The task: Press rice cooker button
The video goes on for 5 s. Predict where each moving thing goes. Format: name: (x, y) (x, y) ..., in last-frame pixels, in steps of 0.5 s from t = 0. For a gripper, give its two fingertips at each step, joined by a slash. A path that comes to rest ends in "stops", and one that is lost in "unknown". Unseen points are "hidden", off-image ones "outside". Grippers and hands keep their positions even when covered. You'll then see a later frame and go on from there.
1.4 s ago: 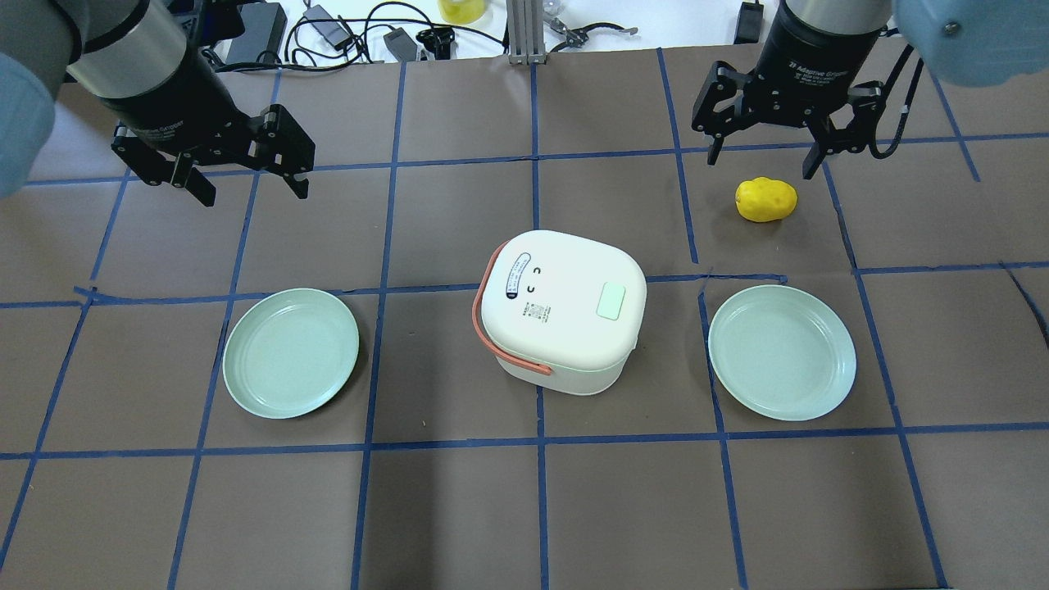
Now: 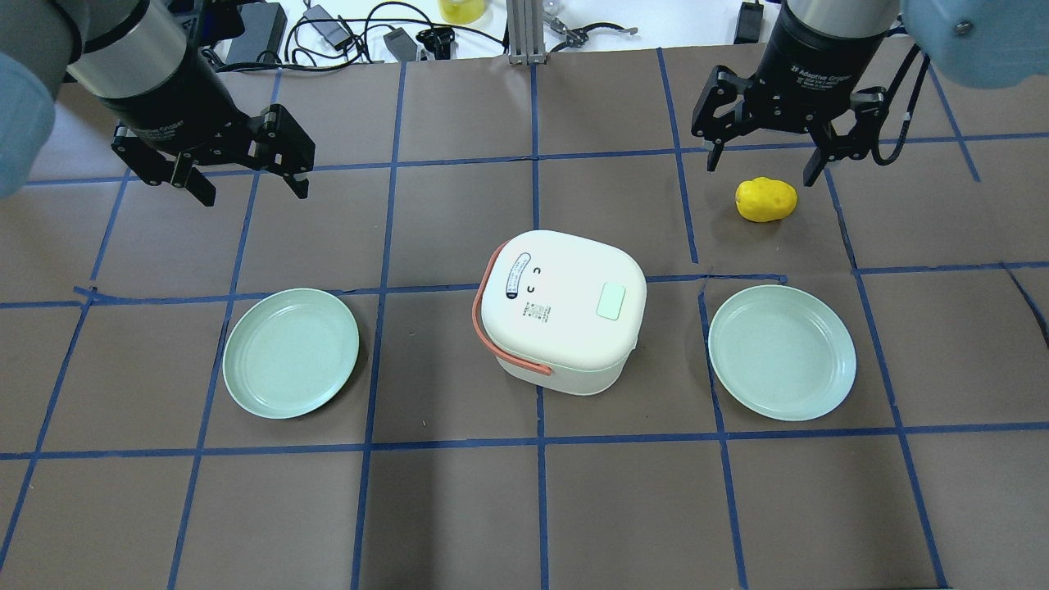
white rice cooker lid: (564, 297) (564, 297) (564, 297) (564, 297) (564, 297) (564, 297) (564, 297) (564, 291) (539, 273) (511, 253) (493, 241)
robot's right gripper: (715, 165)/(804, 179) (699, 190)/(765, 202) (652, 230)/(655, 231) (616, 270)/(616, 270) (617, 291)/(617, 291) (616, 295)/(616, 295) (616, 296)/(616, 296) (611, 258)/(619, 260) (631, 179)/(697, 188) (728, 150)/(815, 154) (773, 153)/(862, 158)

